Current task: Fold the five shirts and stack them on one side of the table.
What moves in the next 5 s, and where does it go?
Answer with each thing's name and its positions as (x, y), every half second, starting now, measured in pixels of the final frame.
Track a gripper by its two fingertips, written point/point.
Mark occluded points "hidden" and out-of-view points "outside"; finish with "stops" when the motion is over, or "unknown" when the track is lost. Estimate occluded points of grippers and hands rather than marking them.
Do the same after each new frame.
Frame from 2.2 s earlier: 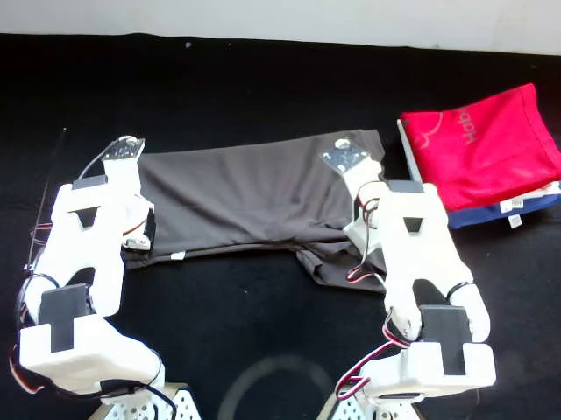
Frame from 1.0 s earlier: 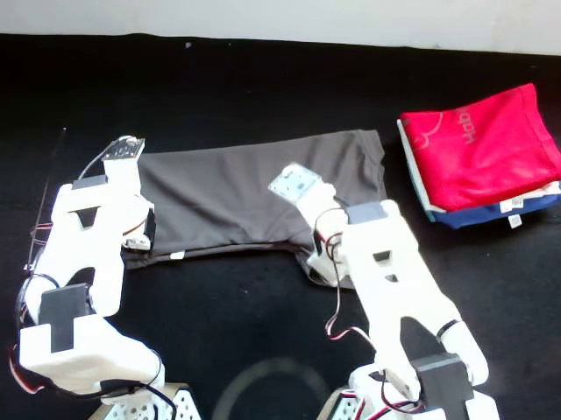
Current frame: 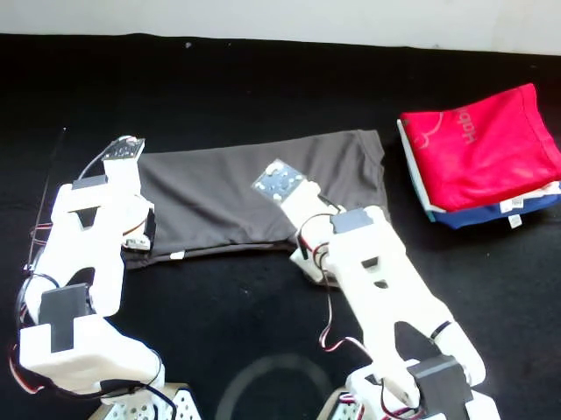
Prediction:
dark gray shirt: (261, 201) (261, 201) (261, 201) (261, 201) (261, 201) (257, 197) (250, 192) stops
right gripper: (321, 262)/(341, 245) (316, 276)/(338, 255) (341, 276)/(362, 261) (339, 286)/(347, 281) (345, 277)/(352, 274) (358, 237)/(364, 234) (350, 185)/(357, 182) (339, 155)/(347, 152) (310, 174)/(318, 171) (282, 193)/(290, 190) (261, 212)/(269, 208)

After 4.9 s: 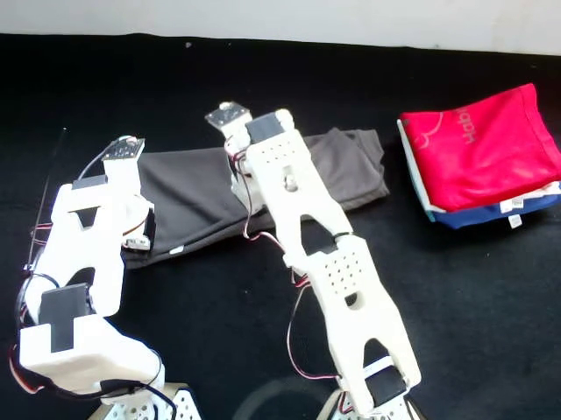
dark gray shirt: (247, 192) (247, 193) (247, 193) (247, 193) (247, 193) (247, 195) (247, 196) (247, 196) (247, 196) (216, 201) (163, 210)
left gripper: (132, 243)/(141, 242) (132, 243)/(141, 242) (132, 243)/(141, 242) (132, 243)/(141, 242) (132, 243)/(141, 242) (132, 243)/(141, 242) (132, 241)/(142, 240) (130, 232)/(145, 230) (128, 223)/(149, 220) (92, 227)/(110, 224) (34, 240)/(43, 237)
right gripper: (259, 208)/(267, 205) (262, 218)/(270, 215) (255, 201)/(262, 198) (258, 212)/(266, 209) (250, 203)/(258, 199) (246, 223)/(254, 219) (253, 240)/(261, 236) (305, 241)/(314, 238) (357, 243)/(366, 240) (387, 249)/(397, 247) (403, 259)/(412, 259)

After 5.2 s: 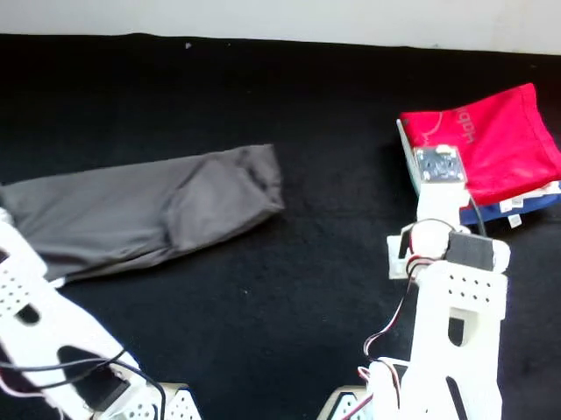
dark gray shirt: (142, 213) (120, 218) (147, 209) (178, 201) (185, 200) (191, 199) (191, 199) (192, 198) (198, 198) (206, 199) (207, 198)
left gripper: (10, 245)/(16, 242) (1, 248)/(4, 245) (94, 185)/(100, 185) (193, 178)/(199, 179) (218, 179)/(224, 181) (235, 179)/(250, 183) (206, 171)/(241, 173) (188, 179)/(209, 176) (208, 195)/(219, 194) (209, 178)/(219, 178) (229, 166)/(238, 168)
right gripper: (409, 262)/(418, 263) (400, 274)/(408, 275) (389, 294)/(397, 294) stops

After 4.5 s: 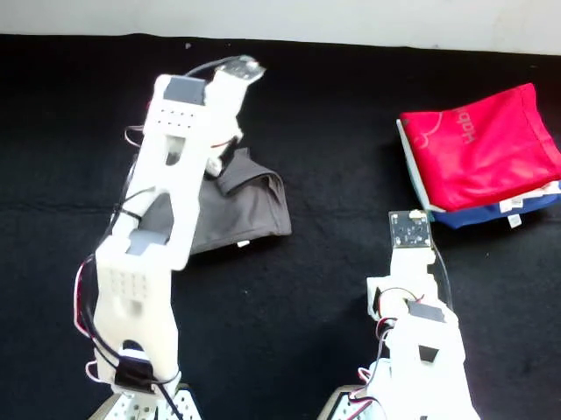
dark gray shirt: (206, 199) (207, 198) (210, 194) (210, 194) (210, 194) (210, 194) (203, 192) (192, 191) (187, 192) (184, 193) (181, 195)
left gripper: (209, 178)/(219, 178) (229, 166)/(238, 168) (183, 144)/(193, 145) (137, 159)/(149, 159) (125, 186)/(136, 185) (135, 188)/(144, 188) (129, 187)/(138, 187) (114, 184)/(122, 183) (115, 200)/(124, 199) (120, 221)/(129, 220) (118, 221)/(128, 220)

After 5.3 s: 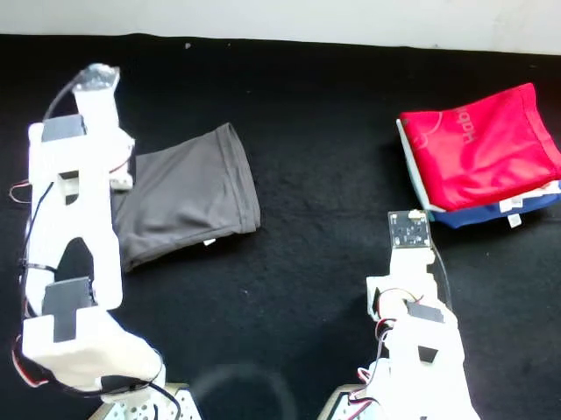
dark gray shirt: (181, 195) (180, 195) (173, 196) (173, 196) (173, 196) (173, 196) (173, 196) (174, 197) (200, 193) (301, 155) (408, 156)
left gripper: (111, 201)/(121, 200) (118, 202)/(127, 202) (98, 202)/(106, 201) (88, 199)/(97, 198) (78, 244)/(88, 241) (76, 288)/(85, 285) (87, 298)/(95, 296) stops
right gripper: (389, 297)/(397, 297) (389, 297)/(397, 297) (389, 295)/(397, 295) (381, 275)/(391, 274) (323, 221)/(343, 216) (256, 188)/(285, 181) (213, 187)/(252, 179) (220, 190)/(231, 187) (248, 181)/(255, 178) (336, 141)/(343, 139) (429, 143)/(436, 141)

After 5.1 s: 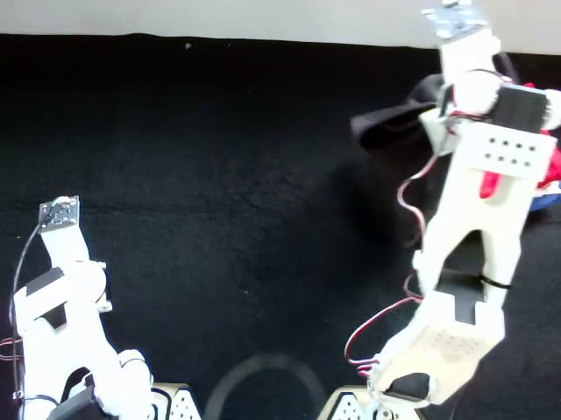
dark gray shirt: (430, 156) (465, 156) (471, 157) (471, 157) (478, 153) (476, 155) stops
right gripper: (447, 144)/(454, 142) (508, 148)/(515, 147) (524, 151)/(531, 150) (521, 154)/(528, 153) (534, 141)/(541, 142) (526, 146)/(535, 148) (536, 131)/(546, 135) (522, 141)/(534, 144) (509, 151)/(522, 154) (504, 164)/(514, 166) (502, 165)/(512, 166)

